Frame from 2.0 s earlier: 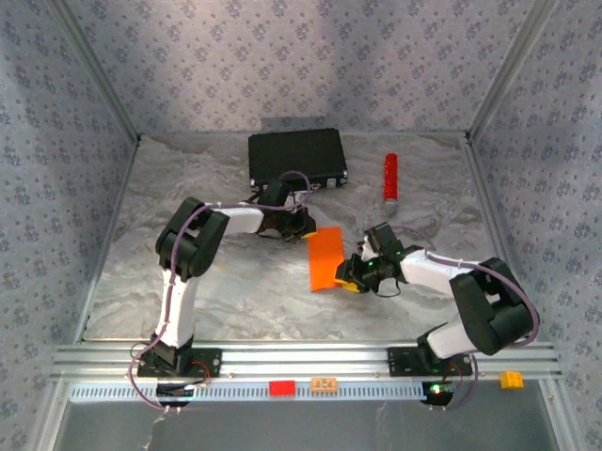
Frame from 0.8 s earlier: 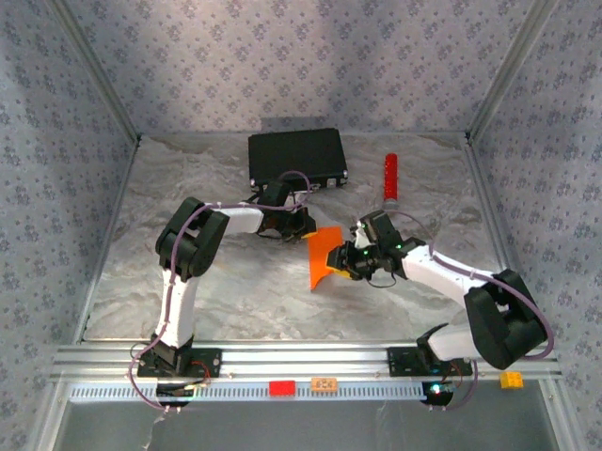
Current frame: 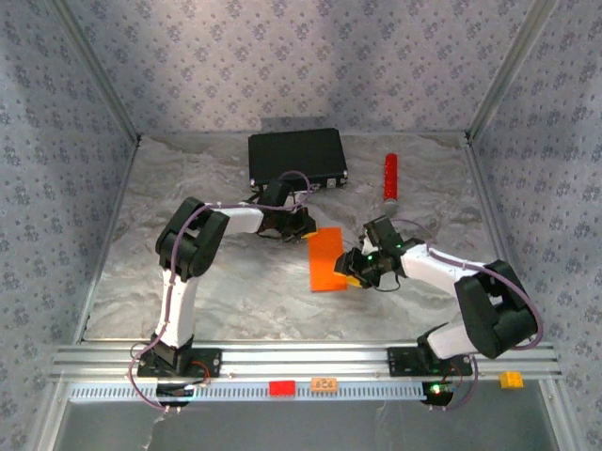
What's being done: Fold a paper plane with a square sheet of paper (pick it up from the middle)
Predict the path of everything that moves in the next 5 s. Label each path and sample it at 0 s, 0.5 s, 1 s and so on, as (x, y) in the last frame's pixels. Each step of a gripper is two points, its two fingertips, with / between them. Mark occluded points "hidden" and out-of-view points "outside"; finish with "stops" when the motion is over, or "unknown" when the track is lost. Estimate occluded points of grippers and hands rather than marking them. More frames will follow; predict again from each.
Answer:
robot's right gripper: (336, 272)/(347, 280) (336, 276)/(348, 284) (331, 273)/(341, 279) (326, 282)/(337, 290) (321, 282)/(332, 291) (320, 283)/(331, 293) (319, 286)/(330, 295) (325, 275)/(336, 285) (327, 268)/(341, 279) (328, 270)/(342, 282) (332, 264)/(340, 273)

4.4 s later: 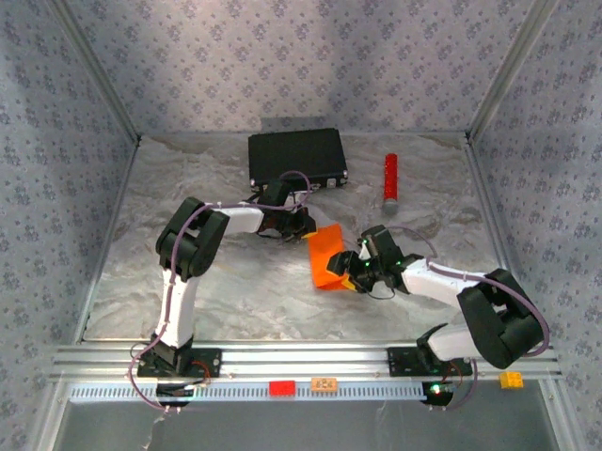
robot's left gripper: (317, 233)/(317, 233) (317, 233)/(317, 233) (317, 233)/(317, 233) (318, 233)/(325, 230) (311, 230)/(322, 226) (310, 239)/(322, 238) (325, 264)/(338, 276) (323, 272)/(336, 290) (325, 266)/(336, 283) (330, 274)/(331, 275) (329, 264)/(329, 264)
robot's right gripper: (328, 269)/(342, 281) (331, 267)/(341, 277) (332, 261)/(338, 268) (335, 266)/(335, 266) (329, 258)/(330, 260) (329, 251)/(332, 254) (330, 251)/(332, 254) (329, 251)/(332, 253) (329, 250)/(331, 253) (330, 250)/(332, 252) (351, 242)/(355, 248)

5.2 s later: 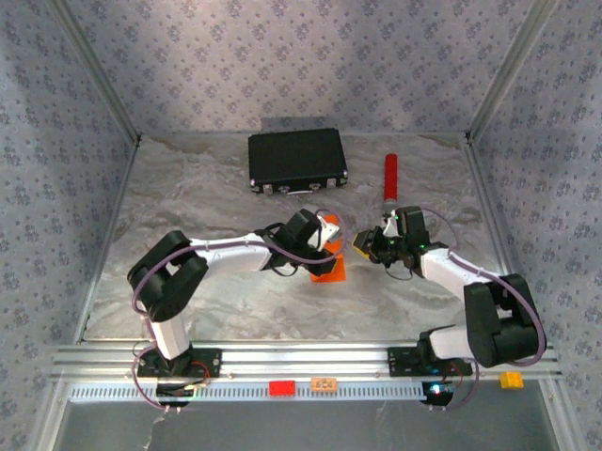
robot's left gripper: (333, 265)/(333, 265) (334, 263)/(334, 263) (328, 264)/(328, 264) (321, 263)/(321, 263) (317, 260)/(317, 260) stops
robot's right gripper: (352, 244)/(356, 248) (338, 266)/(338, 267) stops

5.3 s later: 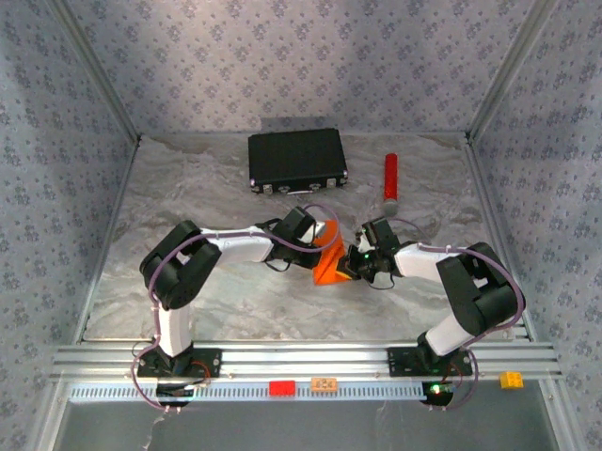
robot's right gripper: (337, 270)/(338, 271) (337, 270)/(338, 271) (337, 270)/(338, 270) (333, 257)/(333, 257) (324, 252)/(324, 252) (330, 259)/(331, 259) (333, 250)/(333, 251) (338, 251)/(339, 252) (345, 247)/(345, 248) (337, 245)/(338, 246) (332, 257)/(332, 257)

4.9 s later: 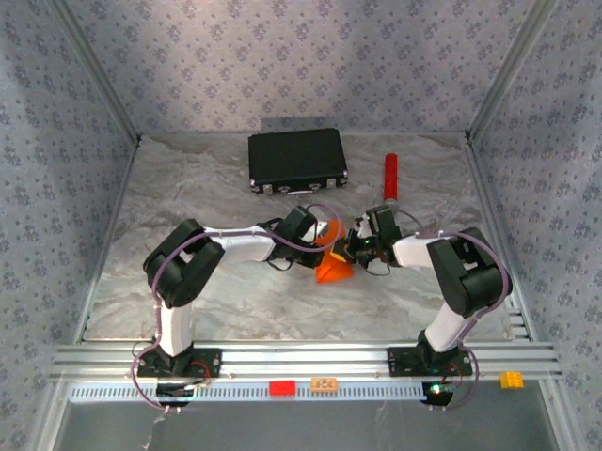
robot's left gripper: (320, 260)/(320, 260) (318, 259)/(321, 260) (325, 255)/(325, 255) (332, 274)/(332, 274) (330, 276)/(330, 276) (328, 280)/(329, 280) (325, 287)/(326, 287) (329, 272)/(330, 272) stops

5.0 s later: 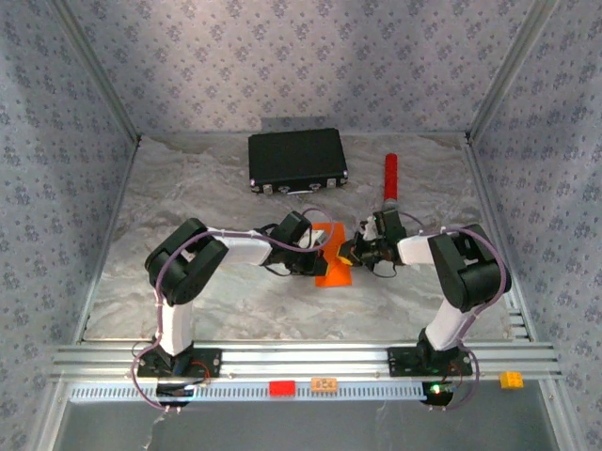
robot's left gripper: (326, 274)/(326, 274) (326, 274)/(326, 274) (326, 274)/(326, 274) (333, 264)/(333, 264) (328, 272)/(329, 272) (320, 282)/(322, 282) (319, 285)/(320, 285) (325, 276)/(325, 276) stops
robot's right gripper: (338, 255)/(338, 256) (348, 246)/(349, 246) (336, 256)/(336, 256) (336, 255)/(337, 256) (336, 255)/(337, 256) (336, 255)/(337, 256) (336, 255)/(336, 255) (335, 255)/(336, 255) (329, 257)/(329, 257) (333, 261)/(334, 261) (343, 249)/(343, 250)

